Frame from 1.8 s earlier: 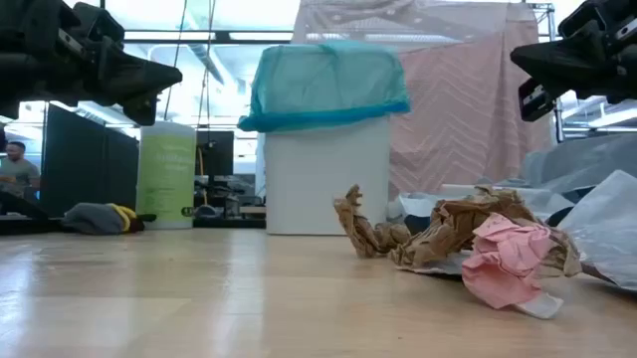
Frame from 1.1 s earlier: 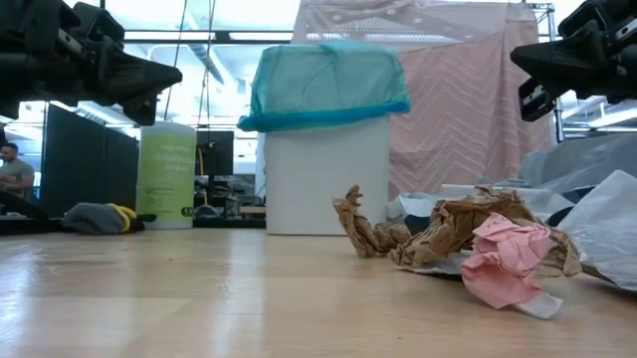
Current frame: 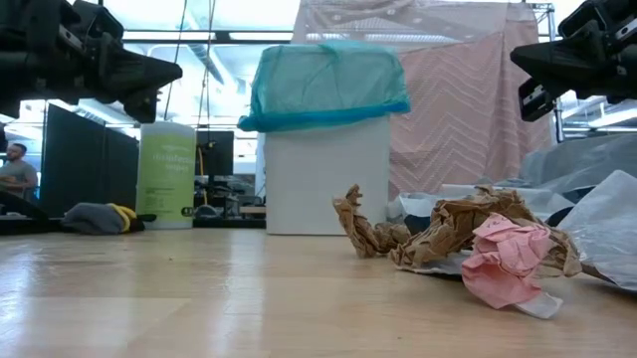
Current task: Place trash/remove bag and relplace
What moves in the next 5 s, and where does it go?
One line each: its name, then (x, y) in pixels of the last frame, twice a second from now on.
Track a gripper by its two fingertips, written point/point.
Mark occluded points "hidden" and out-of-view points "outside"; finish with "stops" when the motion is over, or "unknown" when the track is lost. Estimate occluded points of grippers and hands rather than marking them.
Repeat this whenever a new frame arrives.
robot's left gripper: (179, 71)/(177, 69) (172, 16)/(170, 13) (173, 17)/(171, 13) outside outside outside outside (307, 56)/(307, 42) (321, 67)/(321, 51) (363, 149)/(370, 137) (345, 207)/(353, 201)
robot's right gripper: (515, 55)/(514, 56) (515, 55)/(514, 56) (504, 25)/(504, 26) outside outside outside outside outside (539, 34)/(529, 58) (527, 67)/(519, 87) (526, 67)/(519, 87)

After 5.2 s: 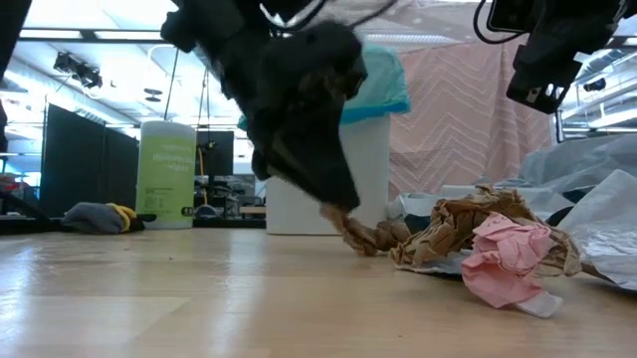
twisted brown paper strip: (386, 234) (389, 229) (406, 187) (443, 35) (367, 30) (339, 52) hidden hidden hidden hidden hidden
translucent white plastic pouch: (472, 215) (476, 210) (478, 211) (472, 230) stops
clear plastic bag: (518, 214) (519, 210) (523, 206) (530, 205) (508, 223) stops
robot's left gripper: (347, 214)/(355, 210) (338, 247)/(342, 246) (374, 172)/(374, 172) (370, 27)/(370, 27) (332, 2)/(332, 2) (311, 27)/(311, 27) (317, 59)/(318, 59) (320, 47)/(326, 41) outside outside (382, 39)/(385, 19)
robot's right gripper: (525, 66)/(518, 85) (518, 68)/(512, 86) (507, 73)/(502, 89) (496, 75)/(492, 91) (484, 80)/(481, 93) (474, 83)/(473, 95) (473, 82)/(471, 94) (467, 73)/(465, 86) (484, 66)/(482, 81) (500, 62)/(496, 78) (502, 62)/(497, 78)

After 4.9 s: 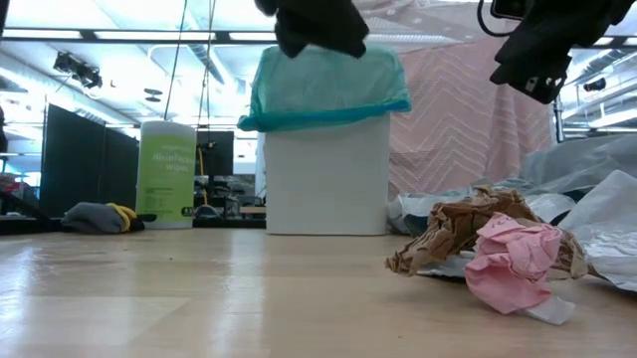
crumpled brown paper: (487, 235) (487, 235) (487, 235) (495, 234) (527, 234) (527, 247) stops
crumpled pink paper: (514, 266) (514, 266) (514, 266) (516, 266) (525, 267) (527, 272) stops
translucent white plastic pouch: (472, 235) (472, 235) (472, 235) (469, 227) (457, 195) hidden (315, 42) hidden hidden hidden hidden
robot's left gripper: (365, 48)/(367, 31) (419, 95)/(424, 80) (436, 181)/(441, 178) (434, 240)/(434, 243) (448, 141)/(449, 141) outside (320, 26)/(321, 26) (308, 58)/(310, 57) (318, 19)/(324, 11) outside (381, 7)/outside
robot's right gripper: (502, 63)/(497, 78) (504, 61)/(500, 78) (509, 59)/(504, 76) (512, 56)/(507, 73) (511, 56)/(505, 73) (495, 62)/(491, 77) (486, 66)/(484, 79) (482, 68)/(480, 81) (482, 68)/(481, 81) (494, 87)/(493, 99) (534, 117)/(532, 127)

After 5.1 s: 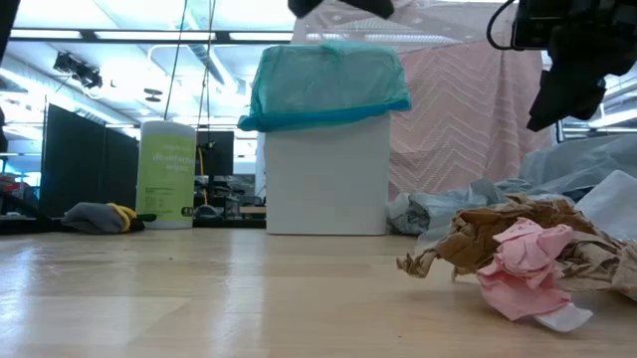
crumpled brown paper: (527, 247) (527, 247) (527, 247) (531, 232) (546, 157) (562, 83) hidden hidden hidden hidden hidden
crumpled pink paper: (527, 272) (527, 272) (527, 272) (531, 256) (546, 176) (562, 95) hidden hidden hidden hidden hidden
white paper towel: (611, 219) (611, 219) (611, 219) (611, 219) (611, 219) (611, 219) (611, 219) (611, 219) (611, 219) (575, 223) (477, 227)
clear plastic bag: (502, 224) (502, 224) (502, 224) (502, 224) (502, 224) (502, 224) (502, 224) (502, 224) (502, 224) (480, 225) (387, 229)
crinkled clear plastic wrapper: hidden hidden hidden hidden hidden (526, 237) (526, 237) (526, 237) (526, 237) (502, 236) (408, 235)
black and white printed wrapper: (572, 214) (572, 214) (572, 214) (572, 214) (572, 214) (572, 214) (572, 214) (572, 214) (572, 214) (577, 209) (546, 208)
robot's left gripper: (392, 12)/outside (431, 41)/(448, 1) (486, 151)/(524, 117) (499, 209)/(537, 194) (497, 274)/(533, 271) (572, 139)/(575, 137) outside outside outside outside outside
robot's right gripper: (538, 117)/(535, 128) (538, 116)/(536, 126) (530, 111)/(528, 122) (524, 103)/(523, 115) (525, 104)/(523, 115) (549, 137)/(550, 140) (604, 166)/(604, 166) outside outside outside (587, 258)/(587, 258)

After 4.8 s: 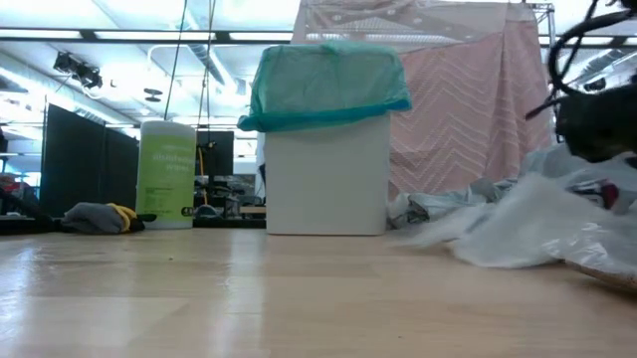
white paper towel: (539, 227) (383, 227) (289, 227) stops
clear plastic bag: (458, 227) (280, 234) (173, 238) (173, 238) (173, 238) (173, 238) (173, 238) (173, 238) (171, 240) (162, 243) (172, 181)
crinkled clear plastic wrapper: (478, 235) (304, 237) (199, 238) stops
black and white printed wrapper: (581, 204) (494, 213) (442, 219) stops
clear packaging with cardboard label: (601, 255) (592, 253) (587, 252) stops
robot's left gripper: outside outside outside (296, 27)/(299, 23) (302, 19)/(309, 6) outside (196, 120)/(188, 104) (174, 154)/(150, 137) (169, 225)/(144, 237) (166, 241)/(154, 247) (173, 178)/(173, 178)
robot's right gripper: outside (433, 227)/(433, 227) (382, 123)/(382, 123) (396, 113)/(396, 113) (422, 101)/(422, 101) (588, 108)/(588, 108) outside outside outside outside outside

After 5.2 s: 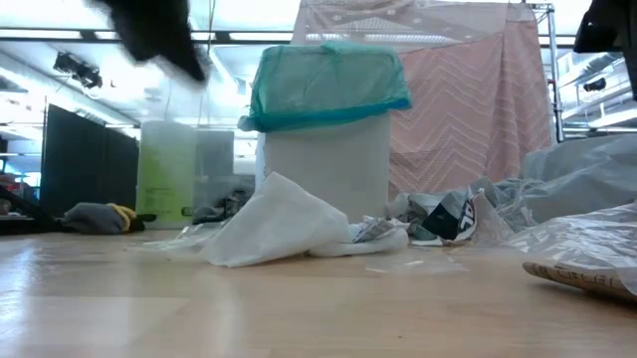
robot's left gripper: (205, 80)/(205, 80) outside outside (326, 41)/(326, 40) (328, 18)/(333, 10) outside (214, 17)/(214, 3) (204, 107)/(201, 95) (194, 190)/(187, 188) (198, 230)/(184, 234) (191, 261)/(180, 266)
robot's right gripper: outside (627, 102)/(627, 102) (619, 102)/(619, 102) (614, 100)/(614, 100) (605, 100)/(605, 100) (604, 99)/(604, 100) (606, 99)/(606, 99) (613, 94)/(613, 94) (634, 90)/(633, 91) outside outside

